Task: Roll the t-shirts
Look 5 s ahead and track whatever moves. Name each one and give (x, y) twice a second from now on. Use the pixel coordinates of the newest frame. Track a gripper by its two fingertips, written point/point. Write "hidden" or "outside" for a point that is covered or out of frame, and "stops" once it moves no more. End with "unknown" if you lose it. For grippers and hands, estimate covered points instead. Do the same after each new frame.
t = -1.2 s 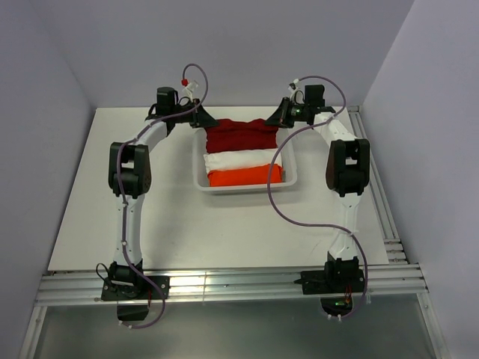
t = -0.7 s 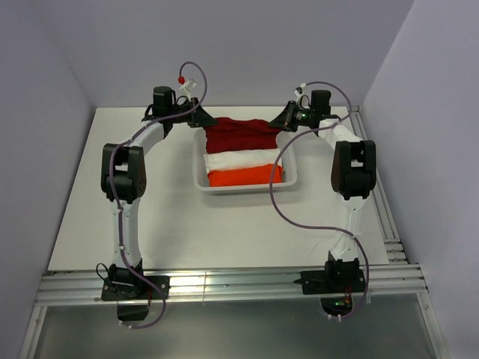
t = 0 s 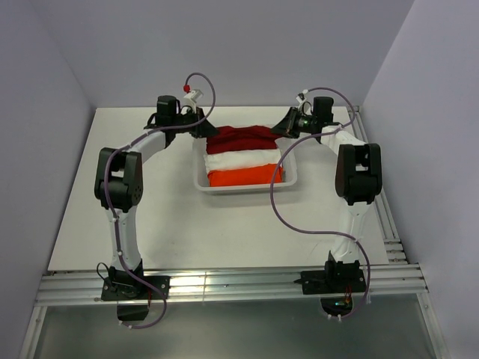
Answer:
robot's left gripper: (219, 132)/(219, 132) (218, 133)/(219, 133) (218, 133)/(218, 134) (215, 132)/(216, 133) (220, 137)/(221, 139) (220, 139)/(221, 141) (220, 140)/(221, 142) (212, 126)/(214, 128) (224, 103)/(224, 103) (230, 147)/(230, 147) (227, 138)/(227, 138)
robot's right gripper: (270, 132)/(270, 132) (270, 129)/(270, 129) (271, 132)/(271, 132) (273, 130)/(275, 129) (268, 117)/(276, 114) (259, 101)/(260, 101) (248, 143)/(248, 143) (248, 143)/(248, 143) (248, 144)/(248, 144) (248, 143)/(248, 143) (255, 135)/(257, 136)

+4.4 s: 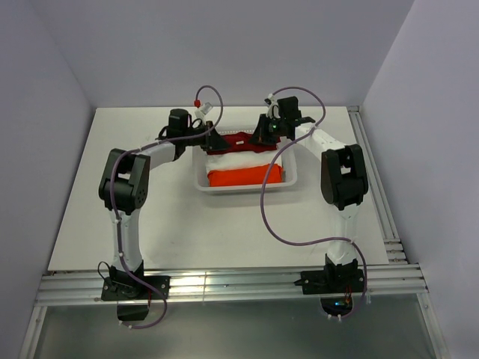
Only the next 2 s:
robot's left gripper: (231, 146)/(231, 146) (226, 141)/(226, 141) (219, 115)/(223, 115) (170, 145)/(187, 139) (166, 198)/(178, 185)
robot's right gripper: (248, 143)/(248, 143) (254, 138)/(254, 138) (261, 108)/(270, 114) (290, 143)/(305, 150) (304, 182)/(321, 187)

